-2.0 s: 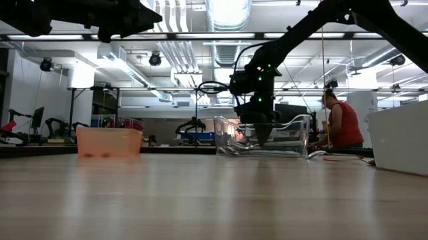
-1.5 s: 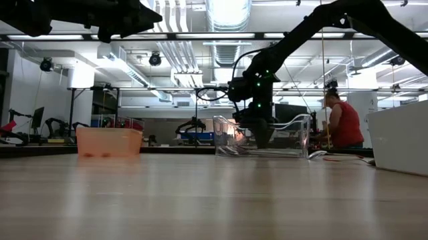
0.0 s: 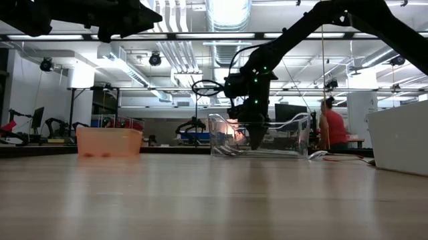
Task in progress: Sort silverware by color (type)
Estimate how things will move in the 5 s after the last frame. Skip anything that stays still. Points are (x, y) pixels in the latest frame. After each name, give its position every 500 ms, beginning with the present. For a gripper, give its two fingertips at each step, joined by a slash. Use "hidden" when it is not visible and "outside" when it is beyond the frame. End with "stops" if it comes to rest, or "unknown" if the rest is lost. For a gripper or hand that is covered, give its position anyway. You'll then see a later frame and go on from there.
robot's left gripper: (154, 25)/(161, 19) (154, 25)/(161, 19) (154, 25)/(161, 19) (154, 25)/(161, 19) (154, 25)/(161, 19) (154, 26)/(161, 19) (155, 27)/(162, 20) (160, 40)/(165, 30) (162, 31)/(165, 18) (160, 15)/(163, 2) (159, 11)/outside
robot's right gripper: (254, 151)/(255, 150) (252, 147)/(254, 147) (250, 141)/(250, 141) (241, 96)/(241, 96) (285, 130)/(285, 130) (284, 132)/(284, 132) (290, 106)/(290, 106) (316, 97)/(316, 97) (310, 98)/(314, 99) (326, 120)/(337, 120) (345, 146)/(356, 143)

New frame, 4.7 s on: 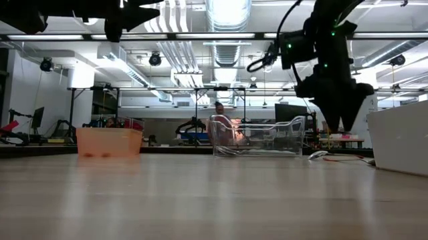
orange-handled spoon: (350, 160) (350, 160) (350, 160) (347, 160) (341, 160) (325, 152) (284, 131) (249, 110) (246, 104) (240, 101) (226, 95)
robot's left gripper: (159, 11)/outside (159, 12)/(163, 0) (159, 12)/(163, 0) (159, 12)/(163, 1) (160, 12)/(163, 1) (160, 12)/(163, 1) (160, 12)/(163, 1) (163, 27)/(166, 14) (174, 65)/(175, 51) (184, 87)/(187, 73) (184, 95)/(189, 85)
robot's right gripper: (335, 132)/(347, 131) (345, 152)/(356, 149) (345, 163)/(355, 159) (342, 164)/(346, 163) (340, 165)/(341, 165) (323, 153)/(324, 153) (268, 127)/(268, 127) (240, 105)/(240, 105) (242, 99)/(242, 98) (237, 106)/(236, 106) (217, 97)/(217, 96)

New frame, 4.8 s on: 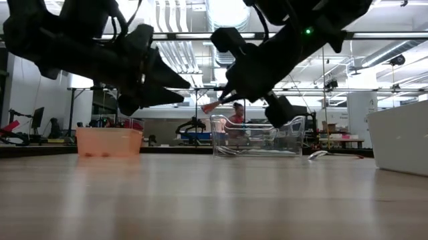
orange-handled spoon: (231, 99) (220, 90) (220, 88) (217, 86) (215, 83) (204, 63) (190, 39) (176, 15) (170, 10) (175, 15) (182, 21)
robot's left gripper: (183, 98)/(188, 86) (189, 86)/(193, 76) (206, 95)/(213, 87) (206, 98)/(212, 93) (209, 94)/(209, 94) (212, 82)/(212, 82) (200, 72)/(200, 72) (176, 43)/(176, 43) (171, 19)/(171, 19) (174, 35)/(174, 35) (184, 39)/(184, 39)
robot's right gripper: (222, 101)/(222, 101) (214, 91)/(213, 90) (212, 89)/(212, 88) (210, 85)/(210, 84) (209, 84)/(208, 83) (204, 72)/(198, 63) (202, 53)/(198, 43) (208, 15)/(212, 9) outside outside outside

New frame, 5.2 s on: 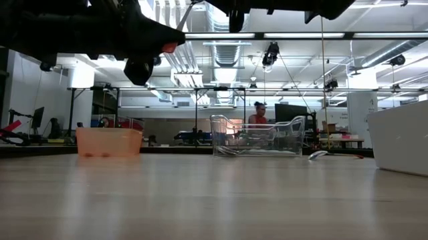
orange-handled spoon: (183, 22) (189, 25) (221, 58) (218, 58) (221, 59) (220, 57) (219, 55) (218, 53) (215, 50) (193, 55) (146, 76)
robot's left gripper: (184, 39)/(184, 39) (185, 43)/(184, 36) (186, 58)/(189, 44) (196, 62)/(204, 55) (208, 47)/(219, 45) (216, 46)/(229, 48) (218, 47)/(227, 49) (223, 47)/(224, 47) (223, 45)/(223, 45) (197, 53)/(197, 53) (150, 76)/(150, 76)
robot's right gripper: outside outside (213, 28)/(213, 28) (221, 31)/(222, 31) (230, 32)/(230, 32) (230, 26)/(231, 27) (230, 23)/(230, 23) (230, 25)/(230, 25) (229, 25)/(231, 29) (229, 29)/(235, 35) (232, 44)/(238, 48)

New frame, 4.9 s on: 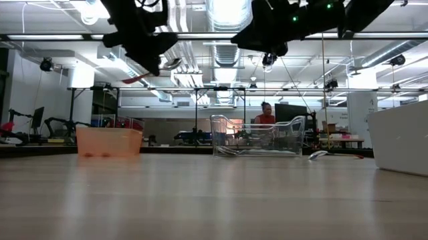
orange-handled spoon: (152, 72) (120, 92) (109, 115) (111, 125) (111, 130) (110, 136) (110, 140) (109, 146) (109, 149) stops
robot's left gripper: (158, 74)/(158, 74) (125, 94)/(125, 94) (112, 118)/(112, 118) (112, 130)/(112, 130) (115, 133)/(115, 133) (114, 136)/(114, 136) (112, 140)/(112, 140) (113, 143)/(113, 143) (112, 147)/(112, 147) stops
robot's right gripper: (231, 41)/(237, 45) (233, 48)/(239, 52) stops

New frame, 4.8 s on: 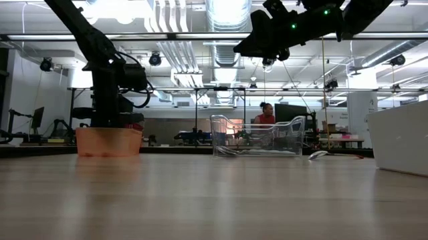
robot's left gripper: (110, 148)/(111, 148) (120, 134)/(123, 135) (155, 89)/(157, 88) (173, 60)/(175, 58) (175, 54)/(176, 53) (166, 58)/(168, 57) (163, 61)/(165, 61) stops
robot's right gripper: (234, 51)/(239, 54) (234, 52)/(240, 55) (246, 73)/(251, 76) (277, 98)/(284, 100) (306, 109)/(305, 108) (335, 131)/(328, 131) (326, 135)/(322, 134) (336, 152)/(332, 150) (330, 155)/(326, 153) stops

